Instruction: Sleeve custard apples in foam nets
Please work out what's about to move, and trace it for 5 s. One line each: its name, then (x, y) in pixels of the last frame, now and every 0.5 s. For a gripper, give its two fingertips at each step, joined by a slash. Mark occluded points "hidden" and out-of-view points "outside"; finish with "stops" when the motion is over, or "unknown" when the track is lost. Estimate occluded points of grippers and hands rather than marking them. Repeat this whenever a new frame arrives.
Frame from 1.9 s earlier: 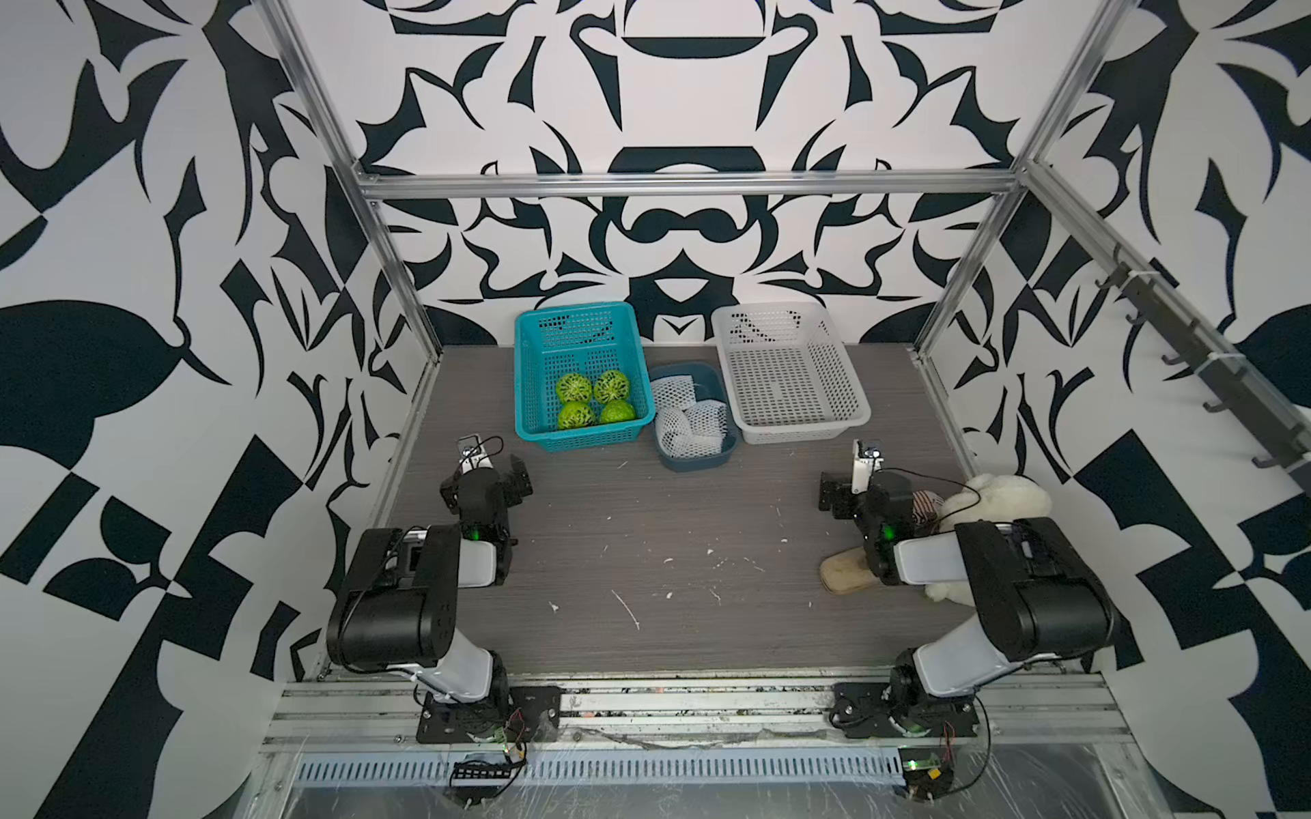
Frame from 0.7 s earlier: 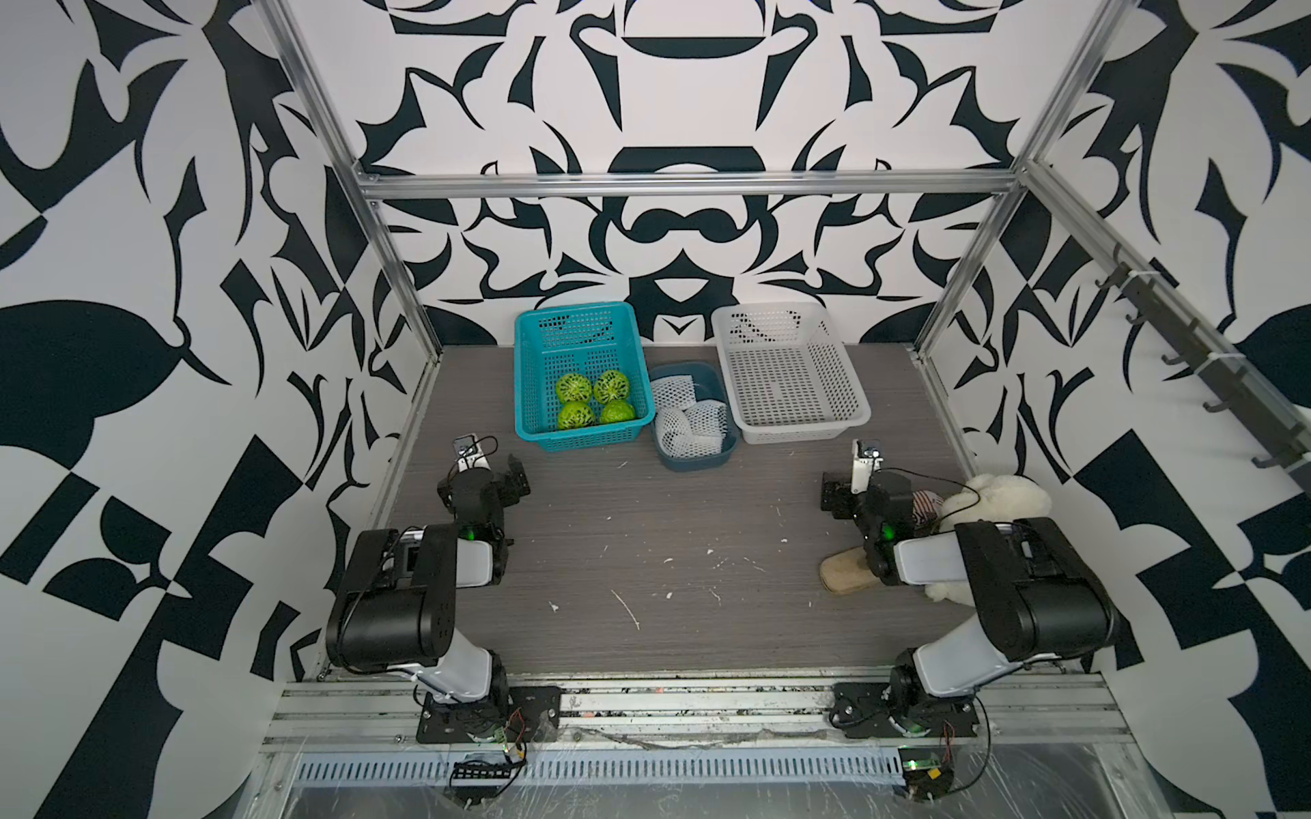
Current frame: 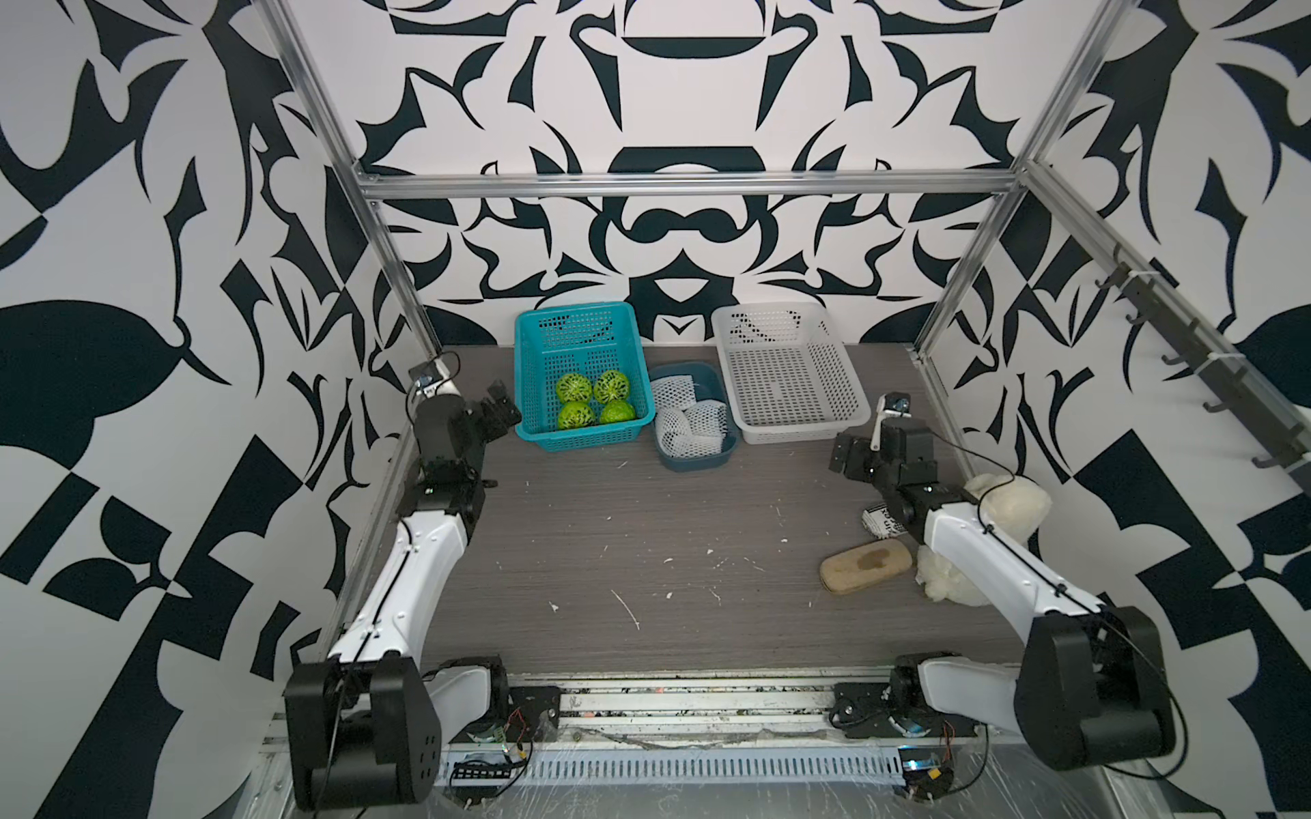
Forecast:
green custard apple: (574, 389) (574, 389) (574, 389) (574, 389) hidden hidden hidden hidden hidden (705, 534) (705, 534)
left gripper: (518, 414)/(498, 385) (574, 369)/(561, 338) (598, 387)/(588, 362) (596, 391)/(582, 375) (590, 374)/(579, 353) (603, 380)/(595, 356) (700, 490)/(699, 462) (728, 545)/(730, 514) (676, 520)/(675, 489) (620, 483)/(615, 454) (618, 473)/(613, 444)
right gripper: (832, 467)/(838, 436) (821, 446)/(828, 416) (817, 452)/(823, 424) (823, 457)/(830, 426) (823, 458)/(828, 427) (820, 457)/(824, 426) (816, 457)/(823, 428) (814, 465)/(822, 436) (759, 463)/(763, 436) (697, 456)/(698, 432) (685, 446)/(684, 422)

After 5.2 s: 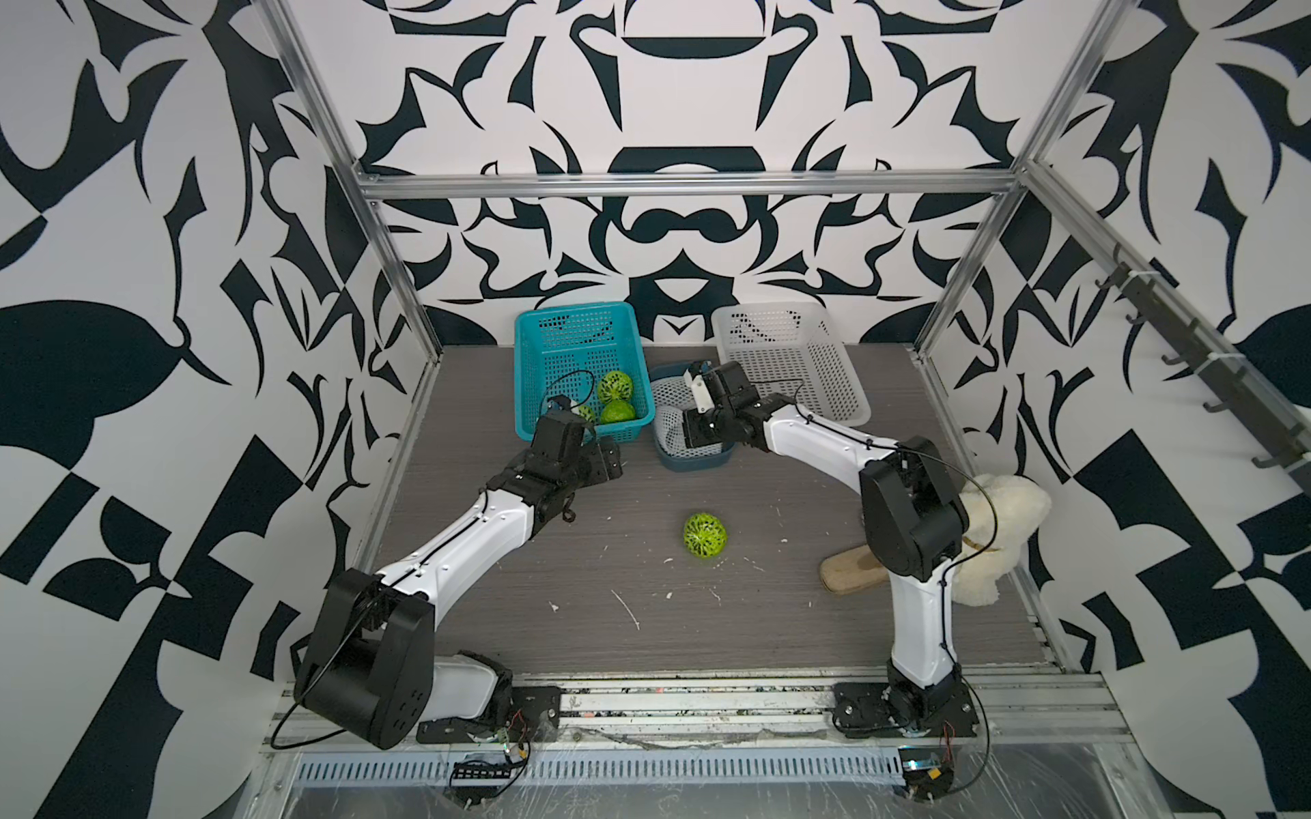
white foam net: (676, 428) (688, 420) (706, 421) (723, 422) (711, 427) (714, 440) (733, 463) (732, 464) (732, 462) (733, 464) (732, 488)
left gripper: (621, 473)/(617, 444) (646, 461)/(643, 433) (677, 452)/(676, 427) (709, 442)/(709, 422) (702, 442)/(702, 422) (697, 446)/(698, 431) (709, 457)/(711, 447) (709, 457)/(711, 448) (710, 457)/(712, 448) (705, 459)/(706, 450) (675, 474)/(673, 456)
right gripper: (686, 442)/(684, 418) (704, 436)/(703, 414) (723, 439)/(723, 418) (742, 442)/(744, 422) (723, 444)/(723, 425) (743, 430)/(740, 412) (757, 431)/(751, 417) (753, 443)/(749, 432) (752, 448)/(749, 440) (751, 455)/(748, 447) (747, 485)/(742, 472)

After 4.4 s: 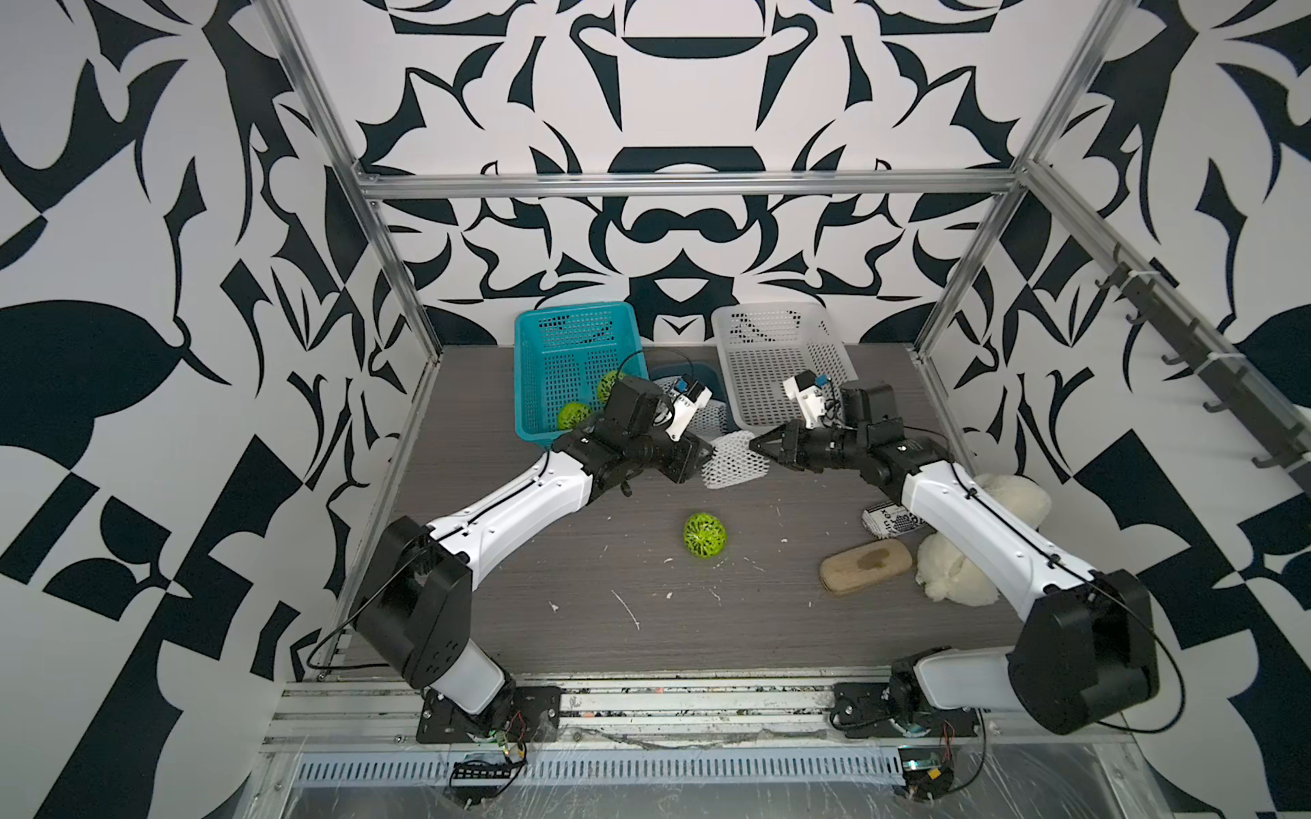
white foam net: (733, 459) (732, 483) (732, 508) (728, 517) (717, 526) (702, 532) (696, 533) (696, 534) (703, 532) (703, 531) (699, 520)
left gripper: (711, 457)/(713, 448) (681, 471)/(680, 454) (651, 486)/(646, 460) (641, 492)/(635, 463) (639, 497)/(633, 466) (641, 498)/(635, 468) (641, 498)/(635, 469) (639, 502)/(633, 471) (639, 501)/(635, 471) (649, 500)/(645, 469) (653, 500)/(649, 469)
right gripper: (752, 448)/(750, 442) (747, 479)/(743, 467) (743, 510)/(736, 492) (738, 519)/(730, 496) (729, 525)/(721, 502) (712, 529)/(703, 505) (693, 529)/(682, 504) (687, 529)/(674, 505) (689, 527)/(677, 501) (695, 531)/(681, 500) (698, 549)/(689, 514)

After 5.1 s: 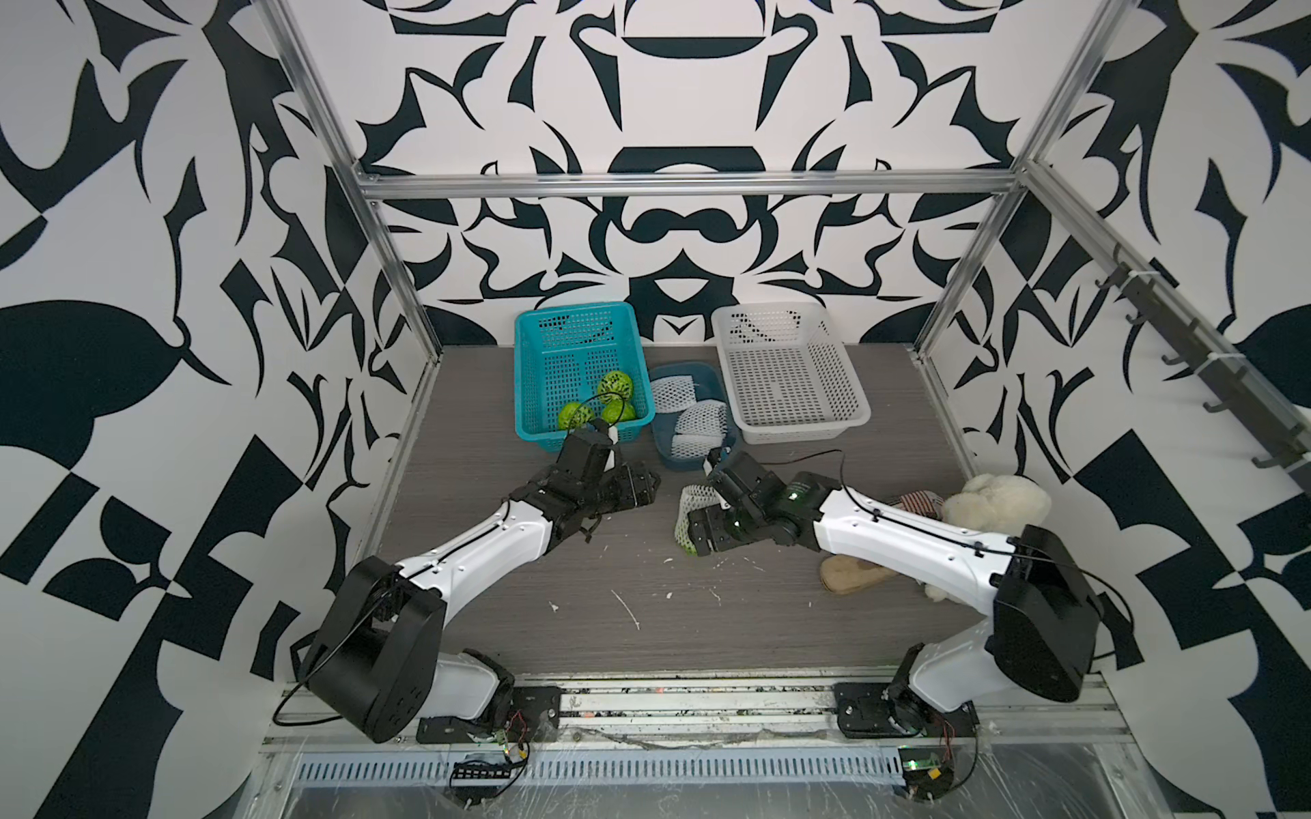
right gripper: (699, 553)/(690, 518) (687, 549)/(680, 515) (678, 549)/(672, 514) (677, 558)/(670, 522) (676, 567)/(668, 530) (673, 566)/(662, 530) (675, 570)/(664, 534) (677, 568)/(665, 531) (681, 575)/(667, 538) (684, 581)/(670, 545) (694, 575)/(677, 538)

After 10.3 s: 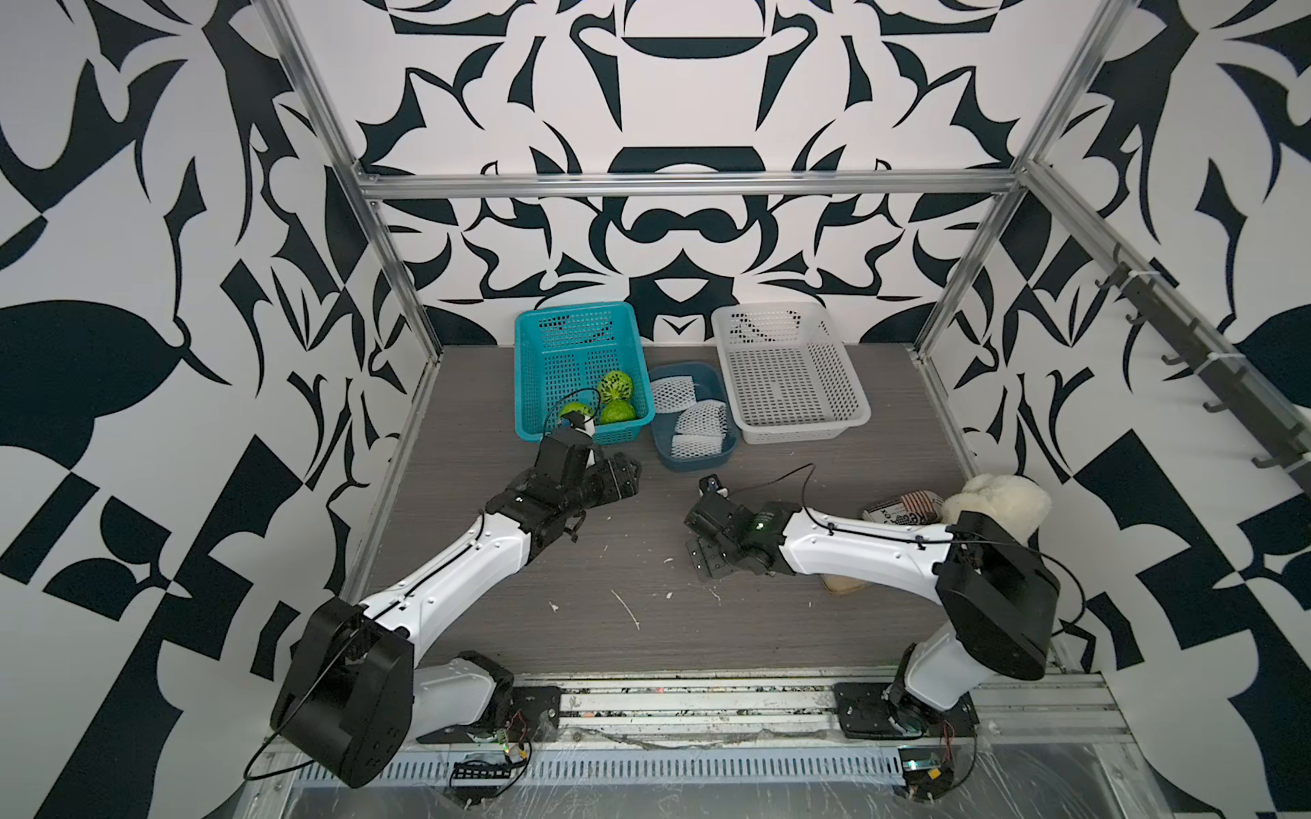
green custard apple: hidden hidden hidden hidden (699, 473) (697, 440) (694, 392) (692, 363) (692, 364) (692, 364) (717, 335)
white foam net: hidden hidden hidden hidden (696, 471) (694, 439) (690, 391) (688, 363) (688, 364) (688, 364) (714, 335)
left gripper: (637, 491)/(631, 459) (637, 491)/(631, 459) (637, 491)/(631, 459) (636, 489)/(628, 456) (625, 478)/(616, 446) (619, 474)/(609, 443) stops
right gripper: (705, 577)/(692, 543) (703, 570)/(692, 534) (705, 564)/(693, 527) (711, 556)/(700, 519) (699, 511)/(692, 481) (691, 456)/(684, 433) (688, 405)/(682, 387) (686, 375)/(679, 361) (686, 377)/(678, 362) (686, 377)/(678, 362) (712, 344)/(705, 328)

